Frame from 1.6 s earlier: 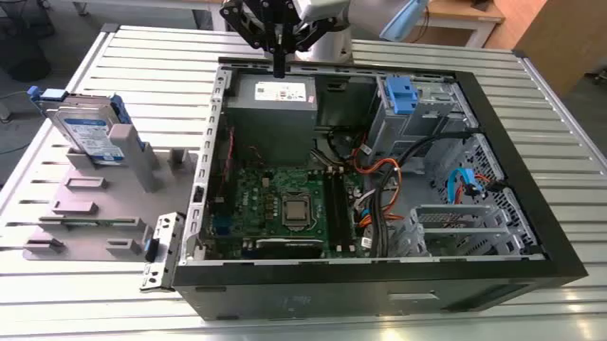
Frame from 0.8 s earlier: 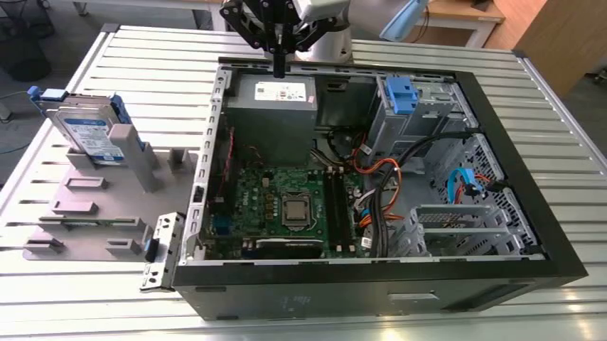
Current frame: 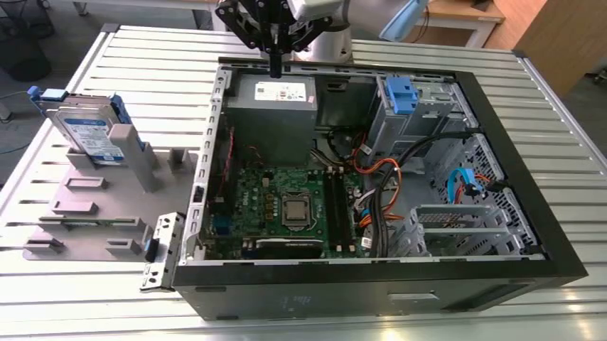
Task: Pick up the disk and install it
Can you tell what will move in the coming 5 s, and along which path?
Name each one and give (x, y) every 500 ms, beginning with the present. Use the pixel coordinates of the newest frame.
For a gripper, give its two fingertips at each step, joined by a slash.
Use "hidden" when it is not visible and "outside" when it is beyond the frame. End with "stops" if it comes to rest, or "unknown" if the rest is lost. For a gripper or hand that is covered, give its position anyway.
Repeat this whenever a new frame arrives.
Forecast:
black robot gripper: (273, 77)/(279, 77) (268, 76)/(274, 76) (263, 76)/(269, 76) (259, 76)/(265, 76) (259, 76)/(265, 76) (256, 76)/(262, 76) (252, 76)/(258, 76) (247, 76)/(253, 76) (243, 76)/(249, 76) stops

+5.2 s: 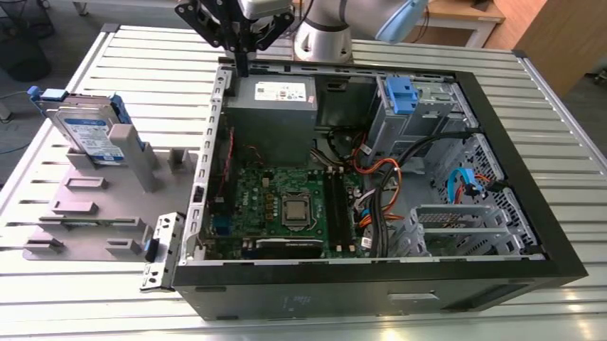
black robot gripper: (240, 76)/(246, 76) (236, 75)/(242, 75) (233, 75)/(239, 75) (231, 75)/(236, 75) (227, 75)/(233, 75) (223, 75)/(229, 75) (220, 75)/(226, 75) (219, 75)/(225, 75) (219, 75)/(225, 75) (217, 75)/(222, 75) (214, 75)/(219, 75)

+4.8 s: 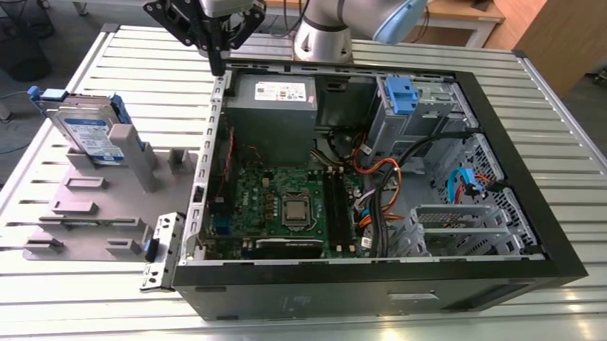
black robot gripper: (215, 75)/(221, 75) (211, 75)/(217, 75) (207, 75)/(213, 75) (203, 75)/(209, 75) (201, 75)/(206, 75) (199, 74)/(205, 74) (197, 74)/(203, 74) (195, 74)/(201, 74) (193, 74)/(199, 74) (190, 74)/(196, 74) (186, 74)/(192, 74)

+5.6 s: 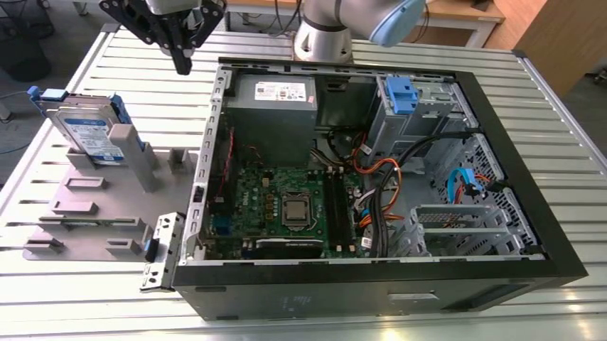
black robot gripper: (181, 74)/(187, 74) (176, 73)/(182, 73) (171, 73)/(177, 73) (165, 73)/(170, 73) (159, 72)/(165, 72) (153, 72)/(158, 72) (146, 72)/(152, 72) (138, 72)/(144, 72) (132, 72)/(138, 72) (125, 72)/(131, 72) (117, 73)/(123, 73)

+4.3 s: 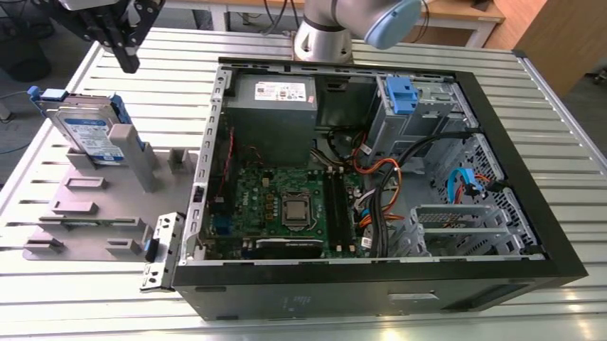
black robot gripper: (128, 72)/(134, 72) (120, 73)/(126, 73) (113, 74)/(119, 74) (107, 76)/(112, 76) (99, 79)/(104, 79) (91, 81)/(97, 81) (86, 85)/(91, 85) (80, 88)/(86, 88) (75, 91)/(81, 90) (71, 94)/(76, 93) (68, 95)/(73, 94)

